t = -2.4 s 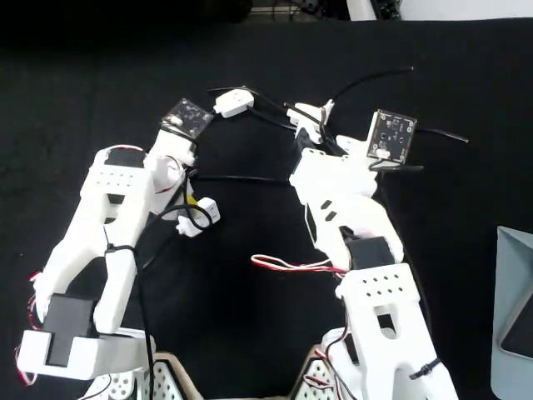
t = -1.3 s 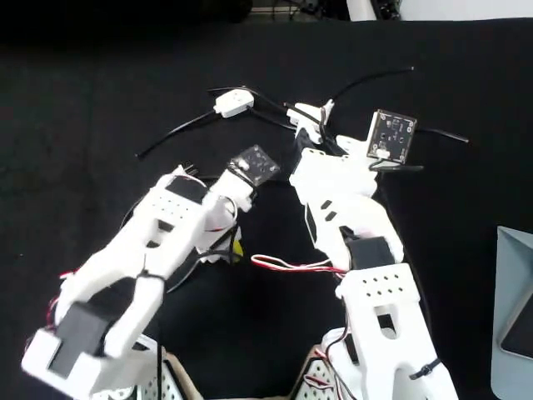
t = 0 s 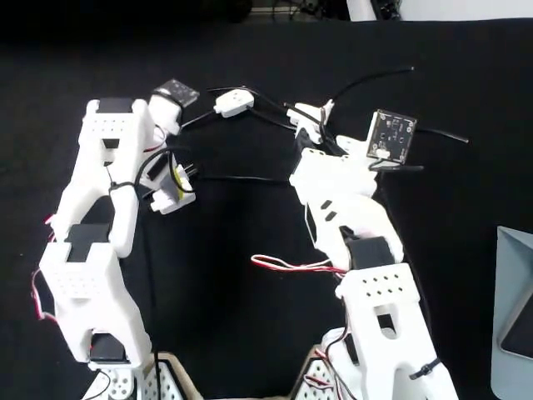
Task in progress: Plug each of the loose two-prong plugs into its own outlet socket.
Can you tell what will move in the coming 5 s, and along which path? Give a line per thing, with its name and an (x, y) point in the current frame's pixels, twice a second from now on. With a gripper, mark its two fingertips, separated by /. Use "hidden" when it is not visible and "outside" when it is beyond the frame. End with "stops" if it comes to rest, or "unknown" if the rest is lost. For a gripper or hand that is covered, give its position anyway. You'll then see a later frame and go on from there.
white outlet socket with black cord: (173, 198) (184, 197) (198, 216) (198, 235) (198, 238) (198, 238) (198, 238) (198, 238) (198, 240) hidden hidden
white two-prong plug with black cord: (310, 131) (310, 131) (309, 131) (292, 141) (243, 173) hidden hidden hidden hidden hidden hidden
left gripper: (182, 198)/(169, 188) (194, 203)/(179, 192) (206, 229)/(190, 217) (207, 250)/(188, 238) (173, 242)/(151, 238) (160, 240)/(136, 240) (154, 241)/(129, 243) (152, 240)/(127, 244) (152, 239)/(127, 243) (145, 239)/(120, 244) (138, 239)/(112, 245)
right gripper: (301, 130)/(316, 127) (301, 130)/(316, 127) (301, 130)/(316, 127) (284, 141)/(299, 137) (235, 177)/(250, 169) (214, 200)/(228, 192) (202, 219)/(214, 211) (201, 229)/(212, 220) (202, 234)/(214, 224) (227, 204)/(242, 195) (259, 165)/(277, 158)

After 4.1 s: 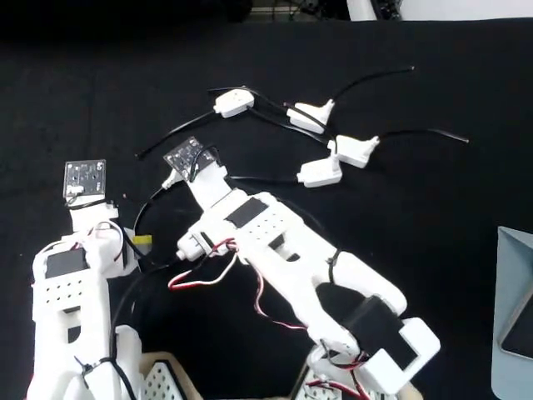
white outlet socket with black cord: (198, 240) hidden hidden hidden (292, 136) stops
left gripper: (152, 239)/(127, 243) (144, 239)/(119, 245) (136, 239)/(111, 246) (127, 238)/(102, 247) (117, 235)/(92, 246) stops
right gripper: (202, 235)/(214, 225) (234, 196)/(249, 188) (265, 157)/(284, 151) (268, 137)/(289, 130) (179, 184)/(198, 164) (170, 189)/(184, 166) (172, 182)/(180, 168) (179, 184)/(189, 171) (209, 192)/(221, 180) (239, 228)/(251, 216) (249, 247)/(260, 236)

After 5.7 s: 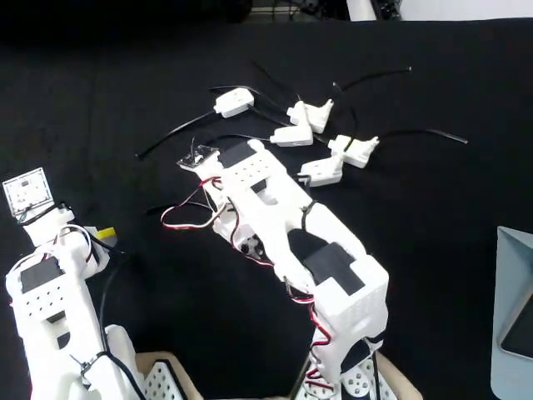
white outlet socket with black cord: (234, 102) (234, 102) (234, 102) (234, 102) (234, 102) (234, 102) (234, 102) (234, 102) (234, 102) (234, 102) (212, 98)
white two-prong plug with black cord: hidden hidden hidden hidden hidden (195, 208) (197, 212) (249, 160) (267, 136) stops
left gripper: (115, 232)/(92, 243) (115, 232)/(92, 243) (115, 232)/(92, 243) (132, 199)/(96, 209) (149, 167)/(101, 175) (171, 158)/(116, 162) (200, 183)/(144, 181) (191, 172)/(153, 169) (193, 140)/(167, 130) (210, 127)/(194, 114) (201, 116)/(190, 104)
right gripper: (250, 252)/(261, 242) (252, 257)/(263, 247) (253, 261)/(265, 252) (229, 244)/(241, 234) (205, 227)/(217, 216) (191, 218)/(203, 207) (192, 220)/(205, 209) (242, 165)/(256, 159) (260, 143)/(275, 139) stops

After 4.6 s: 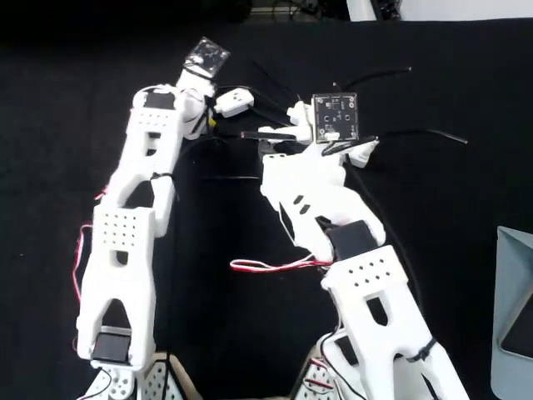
white outlet socket with black cord: (234, 102) (207, 97) (200, 99) (196, 97) (184, 144) (177, 193) (173, 240) (165, 246) (156, 242) (165, 245) (174, 247)
left gripper: (214, 125)/(200, 112) (198, 113)/(187, 102) (191, 114)/(180, 102) (186, 112)/(174, 100) (173, 160)/(162, 149) (175, 212)/(160, 200) (180, 262)/(161, 248) (170, 246)/(151, 239) (157, 215)/(139, 217) (170, 230)/(152, 227) (184, 246)/(165, 238)

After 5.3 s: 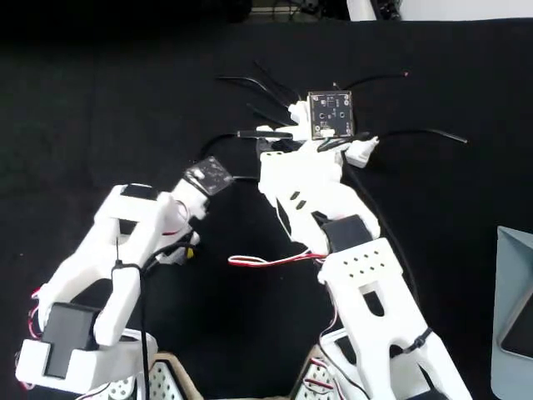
white outlet socket with black cord: (179, 249) (181, 244) (181, 244) (181, 244) (181, 244) (181, 245) (181, 245) (181, 246) (190, 236) (223, 206) (268, 168)
white two-prong plug with black cord: (266, 133) (265, 134) (228, 171) hidden hidden hidden hidden hidden hidden hidden hidden
left gripper: (192, 255)/(173, 244) (193, 256)/(171, 243) (156, 256)/(127, 254) (149, 254)/(121, 255) (142, 251)/(114, 256) stops
right gripper: (259, 140)/(274, 137) (258, 142)/(273, 138) (222, 177)/(236, 170) (205, 202)/(218, 194) (188, 228)/(200, 218) (183, 239)/(194, 229) (185, 238)/(196, 228) (184, 241)/(196, 231) (194, 231)/(205, 222) (227, 199)/(240, 192) (272, 158)/(287, 154)

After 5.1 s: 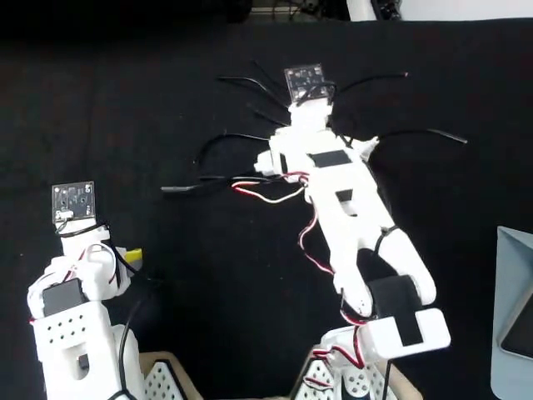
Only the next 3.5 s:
left gripper: (142, 253)/(113, 258) (121, 245)/(98, 250) (86, 233)/(73, 235) (103, 225)/(92, 227) (120, 222)/(109, 223) (131, 239)/(121, 239) (140, 253)/(131, 252) (140, 253)/(131, 252)
right gripper: (281, 150)/(297, 147) (287, 159)/(305, 155) (297, 177)/(314, 171) (315, 196)/(329, 193) (329, 216)/(340, 214) (328, 236)/(339, 234) (326, 253)/(337, 251) (326, 260)/(337, 258)

